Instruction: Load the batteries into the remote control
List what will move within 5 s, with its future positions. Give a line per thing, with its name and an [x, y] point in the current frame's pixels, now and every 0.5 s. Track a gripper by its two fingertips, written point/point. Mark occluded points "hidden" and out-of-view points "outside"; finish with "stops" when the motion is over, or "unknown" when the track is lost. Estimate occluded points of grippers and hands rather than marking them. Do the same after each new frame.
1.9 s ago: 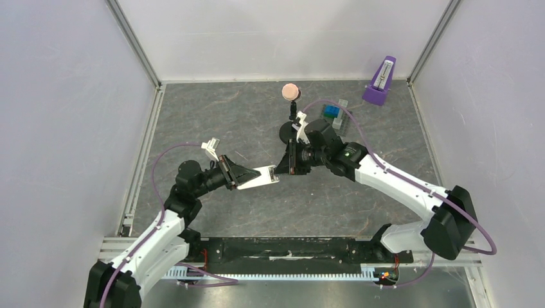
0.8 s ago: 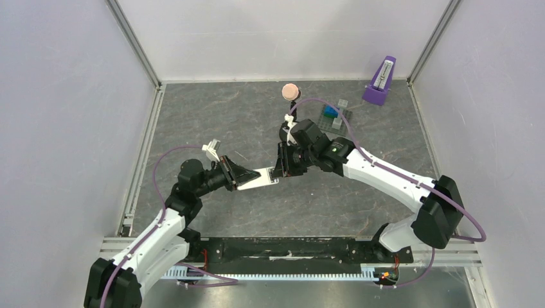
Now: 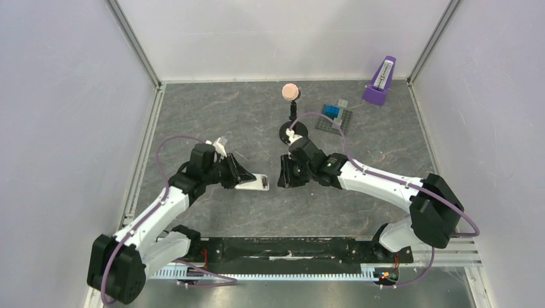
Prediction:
white remote control: [251, 181] [251, 180] hidden hidden [215, 170] [215, 168] [215, 168] [215, 168] [221, 169] [248, 186] [261, 192]
small dark battery: [264, 181] [265, 184] hidden hidden hidden hidden hidden hidden hidden [269, 191] [276, 193]
small dark battery: hidden hidden hidden [267, 192] [267, 192] [267, 192] [267, 192] [267, 192] [270, 191] [284, 195] [282, 198]
robot's left gripper: [253, 179]/[255, 178] [259, 176]/[262, 176] [251, 176]/[254, 176] [230, 164]/[234, 164] [217, 164]/[220, 163] [214, 161]/[217, 160] [214, 160]/[217, 159] [213, 160]/[217, 159] [218, 162]/[222, 161] [252, 181]/[255, 181] [268, 190]/[270, 190]
robot's right gripper: [279, 183]/[284, 182] [285, 190]/[291, 189] [279, 192]/[287, 192] [266, 191]/[275, 193] [263, 189]/[270, 194] [259, 187]/[264, 191] [261, 187]/[267, 193] [265, 189]/[269, 193] [269, 191]/[270, 191] [290, 196]/[291, 196] [280, 199]/[280, 199]

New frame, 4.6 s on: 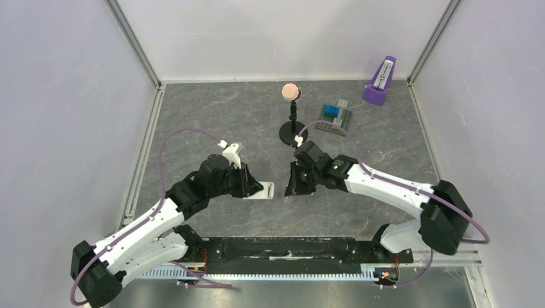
white remote control: [255, 190] [263, 193] [262, 193] [260, 195] [258, 196] [257, 198] [256, 197] [259, 193] [261, 181] [259, 170] [258, 166]
small dark battery: [269, 191] [278, 194] [276, 194] [275, 196] [274, 198] [273, 200] [271, 198] [275, 194] [277, 180] [273, 164] [272, 159]
small dark battery: [287, 196] [280, 199] [279, 200] [277, 201] [276, 201] [274, 202] [273, 199] [277, 195] [280, 180] [277, 164] [276, 158]
robot's left gripper: [259, 186]/[262, 186] [267, 189]/[270, 189] [266, 189]/[268, 189] [264, 193]/[266, 192] [263, 194]/[265, 193] [262, 195]/[263, 195] [260, 194]/[262, 193] [262, 191]/[263, 190] [263, 178]/[264, 176] [261, 165]/[260, 162] [259, 161]/[259, 159]
robot's right gripper: [287, 194]/[287, 194] [280, 200]/[280, 200] [279, 204]/[279, 203] [277, 205]/[278, 205] [276, 203]/[278, 204] [272, 202]/[277, 203] [270, 200]/[282, 203] [271, 185]/[287, 188] [284, 174]/[294, 178] [280, 162]/[284, 165] [278, 160]/[281, 162]

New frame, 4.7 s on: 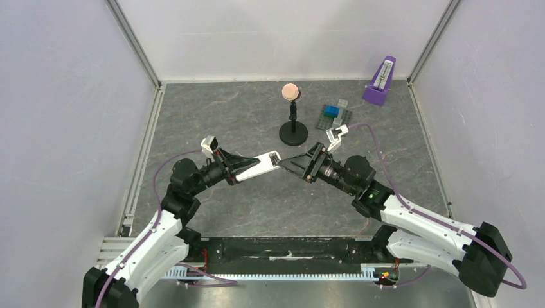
white remote control: [258, 166] [258, 166] [258, 165] [258, 166] [259, 172] [260, 176] [234, 175] [207, 174] [181, 174] [173, 176] [175, 176]
small dark battery: [272, 159] [272, 158] [272, 158] [273, 160] [274, 167] [275, 174] [246, 172] [216, 170] [187, 169] [178, 170] [181, 171]
small dark battery: [276, 158] [276, 158] [276, 157] [276, 159] [277, 166] [278, 173] [249, 172] [218, 170] [188, 168] [180, 169] [182, 170]
robot's left gripper: [259, 162]/[259, 160] [260, 161]/[259, 159] [260, 161]/[259, 159] [261, 163]/[261, 161] [260, 166]/[261, 165] [261, 173]/[262, 172] [262, 178]/[262, 178] [224, 171]/[227, 170] [179, 173]/[183, 171] [171, 176]/[175, 174] [174, 177]/[177, 175]
robot's right gripper: [279, 162]/[283, 164] [277, 158]/[280, 160] [276, 159]/[277, 160] [276, 161]/[277, 163] [274, 165]/[276, 167] [276, 165]/[281, 169] [275, 172]/[283, 171] [265, 168]/[277, 166] [225, 176]/[234, 170] [227, 179]/[235, 172] [233, 177]/[238, 173]

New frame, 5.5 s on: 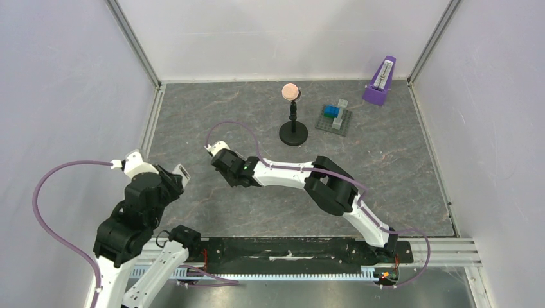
white remote control: [177, 178] [195, 177] [231, 168] [254, 157] [254, 162] [254, 166] stops
white battery cover: hidden hidden [261, 153] [266, 159] stops
small dark battery: [183, 173] [203, 171] [242, 158] [267, 145] hidden hidden hidden hidden hidden hidden hidden
small dark battery: [185, 172] [205, 169] [245, 157] [269, 144] hidden hidden hidden hidden hidden hidden hidden
robot's left gripper: [176, 177]/[179, 175] [188, 175]/[191, 173] [240, 163]/[242, 162] [256, 154]/[256, 153] [255, 162]/[254, 161] stops
robot's right gripper: [234, 176]/[234, 175] [245, 164]/[246, 164] [265, 146]/[265, 146] [265, 156]/[265, 156] [271, 155]/[271, 155] [270, 158]/[270, 158] [268, 158]/[268, 158] [269, 157]/[269, 158] [272, 156]/[272, 156] stops

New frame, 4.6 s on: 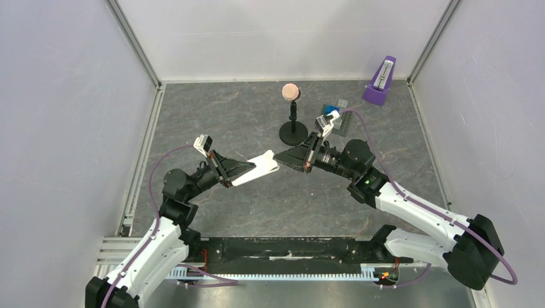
white remote control: [255, 169] [254, 168] [255, 169] [255, 170] [256, 172] [257, 174] [258, 175] [257, 176] [257, 178] [256, 184] [255, 193]
white battery cover: [271, 159] [270, 157] [272, 160] [272, 163] [273, 165] [275, 169] [275, 172] [275, 174] [275, 177] [274, 186] [272, 197]
robot's left gripper: [256, 166]/[255, 164] [255, 164]/[254, 162] [256, 165]/[255, 163] [257, 167]/[256, 165] [257, 167]/[256, 166] [259, 171]/[258, 170] [261, 172]/[260, 170] [260, 171]/[259, 170] [261, 172]/[261, 171] [260, 183]/[261, 183] [260, 189]/[260, 189]
robot's right gripper: [274, 157]/[274, 157] [274, 155]/[274, 155] [275, 155]/[276, 156] [278, 155]/[280, 156] [277, 156]/[284, 159] [274, 164]/[279, 164] [270, 170]/[272, 170] [264, 172]/[265, 172] [261, 179]/[264, 179] [272, 184]/[273, 177] [270, 197]/[270, 194]

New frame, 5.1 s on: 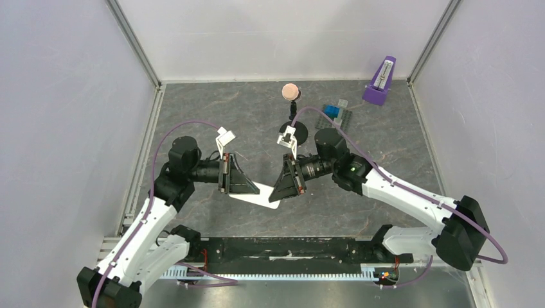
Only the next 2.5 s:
white remote control: [255, 194] [271, 180] hidden [345, 168] stops
robot's left gripper: [259, 190]/[259, 191] [239, 168]/[253, 166] [223, 171]/[239, 167] [223, 172]/[240, 167] [219, 171]/[236, 166] [193, 175]/[210, 170]
robot's right gripper: [269, 198]/[269, 197] [282, 187]/[284, 185] [347, 167]/[350, 167] [347, 178]/[354, 175] [336, 182]/[351, 177] [364, 162]/[392, 172]

